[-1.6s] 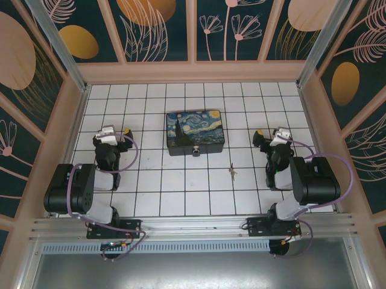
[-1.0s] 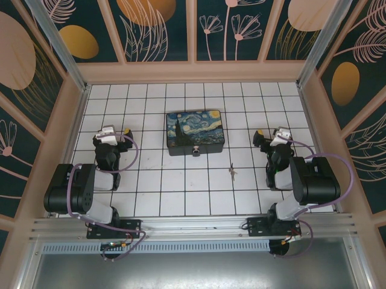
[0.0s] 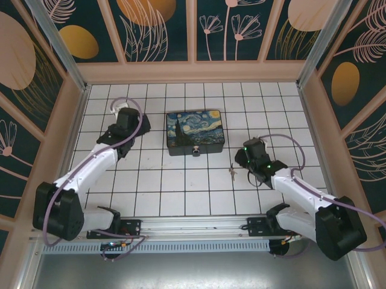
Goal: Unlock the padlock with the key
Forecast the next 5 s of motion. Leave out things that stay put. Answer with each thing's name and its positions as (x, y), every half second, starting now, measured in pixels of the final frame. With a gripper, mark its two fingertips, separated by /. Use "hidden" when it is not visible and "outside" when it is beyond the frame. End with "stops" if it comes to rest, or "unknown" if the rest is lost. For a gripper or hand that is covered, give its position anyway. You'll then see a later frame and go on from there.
small metal keys on a ring: (232, 172) (232, 172) (232, 172) (232, 172) (232, 172) (232, 172) (232, 172) (232, 172) (229, 171) (228, 168) (221, 161)
robot's left gripper: (120, 126)/(141, 119) (149, 151)/(170, 151) (154, 149)/(176, 149) (156, 143)/(178, 144) (159, 145)/(180, 146) (160, 144)/(182, 146) (161, 144)/(182, 146) (162, 144)/(183, 145) (166, 145)/(185, 147) (189, 152)/(202, 154) (200, 169)/(206, 169)
robot's right gripper: (240, 155)/(247, 158) (231, 171)/(237, 175) (230, 167)/(237, 173) (232, 168)/(238, 174) (230, 162)/(237, 167) (227, 166)/(234, 170) (232, 168)/(237, 171) (229, 166)/(233, 168) (231, 165)/(231, 165) (229, 163)/(229, 163) (221, 156)/(222, 156)

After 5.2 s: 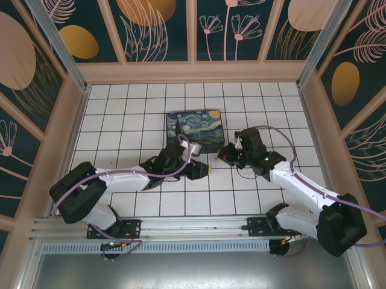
small metal keys on a ring: (218, 158) (215, 157) (214, 157) (213, 157) (215, 159) (215, 159) (212, 158) (207, 158) (205, 154) (206, 155) (208, 164)
robot's left gripper: (206, 167)/(211, 169) (206, 161)/(211, 165) (208, 161)/(212, 164) (212, 163)/(212, 163) (210, 164)/(210, 164) (210, 161)/(215, 166) (214, 162)/(214, 162) (210, 163)/(210, 163) (202, 149)/(203, 149) (205, 148)/(205, 148) (209, 165)/(209, 165)
robot's right gripper: (218, 155)/(218, 155) (215, 154)/(215, 154) (214, 154)/(214, 154) (214, 154)/(214, 155) (215, 156)/(216, 156) (215, 155)/(215, 156) (215, 155)/(215, 155) (217, 146)/(222, 151) (213, 154)/(214, 155) (208, 149)/(209, 150) (212, 147)/(214, 147)

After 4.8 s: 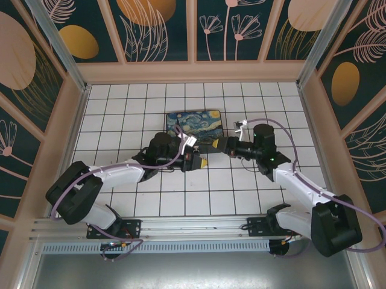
small metal keys on a ring: (207, 164) (209, 165) (211, 167) (211, 168) (211, 167) (211, 164) (211, 160) (212, 153) (210, 149) (207, 147) (206, 146)
robot's left gripper: (206, 162)/(206, 162) (213, 161)/(213, 162) (212, 168)/(212, 168) (211, 168)/(211, 169) (211, 168)/(211, 168) (210, 167)/(210, 168) (204, 161)/(206, 164) (198, 152)/(201, 150) (200, 151)/(203, 147) (203, 149)/(205, 146) (203, 148)/(204, 147)
robot's right gripper: (213, 144)/(215, 145) (211, 152)/(213, 151) (214, 157)/(214, 156) (210, 161)/(211, 160) (210, 164)/(210, 164) (210, 163)/(210, 163) (214, 160)/(214, 160) (214, 150)/(214, 150) (213, 144)/(213, 144) (211, 144)/(211, 144) (208, 143)/(208, 144)

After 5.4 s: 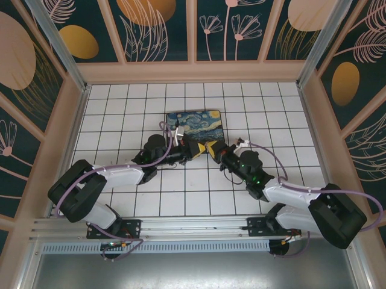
small metal keys on a ring: (206, 147) (206, 152) (208, 161) (209, 163) (209, 163) (214, 158) (219, 154) (228, 141) (232, 137) (234, 136) (239, 133)
robot's left gripper: (204, 148)/(204, 148) (202, 156)/(203, 156) (203, 163)/(204, 163) (205, 164)/(205, 164) (204, 163)/(204, 163) (203, 163)/(204, 163) (186, 153)/(198, 154) (183, 161)/(199, 161) (188, 155)/(202, 155) (194, 153)/(200, 153) (193, 151)/(201, 152)
robot's right gripper: (209, 144)/(209, 144) (228, 142)/(230, 146) (212, 150)/(213, 149) (210, 157)/(210, 156) (210, 160)/(210, 160) (210, 162)/(210, 162) (221, 151)/(221, 151) (233, 134)/(233, 134) stops

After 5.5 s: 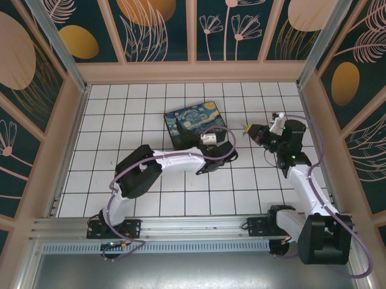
Starry Night painted box: (195, 126) (195, 126) (195, 126) (195, 128) (195, 131) (195, 133) (196, 137) (197, 141) (198, 146) stops
small metal keys on a ring: (244, 130) (251, 127) (252, 126) (251, 126) (250, 125) (250, 125) (241, 133) (230, 143) (219, 154) (208, 152) (212, 151)
robot's left gripper: (202, 155)/(216, 154) (195, 152)/(209, 150) (194, 149)/(206, 147) (196, 148)/(202, 146) (196, 145)/(201, 144) (192, 149)/(197, 148) (195, 141)/(200, 141) (192, 136)/(199, 135) (169, 117)/(183, 116) (178, 123)/(190, 123) (180, 132)/(191, 129)
robot's right gripper: (247, 128)/(247, 128) (256, 124)/(256, 124) (254, 123)/(254, 123) (253, 123)/(253, 123) (251, 125)/(251, 125) (251, 124)/(251, 124) (251, 123)/(251, 123) (250, 126)/(250, 126) (221, 152)/(221, 152) (210, 149)/(210, 149) (215, 147)/(215, 147)

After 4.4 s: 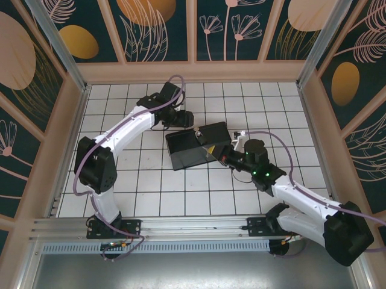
robot's left gripper: (177, 122)/(190, 122) (180, 131)/(191, 128) (180, 137)/(190, 132) (181, 127)/(193, 125) (182, 130)/(195, 128) stops
robot's right gripper: (210, 150)/(210, 150) (214, 147)/(214, 147) (217, 151)/(217, 151) (217, 150)/(217, 150) (215, 150)/(215, 150) (213, 150)/(213, 150) (212, 150)/(212, 151) (212, 149)/(212, 149) (212, 150)/(212, 150) (210, 150)/(210, 150) (209, 149)/(209, 149)

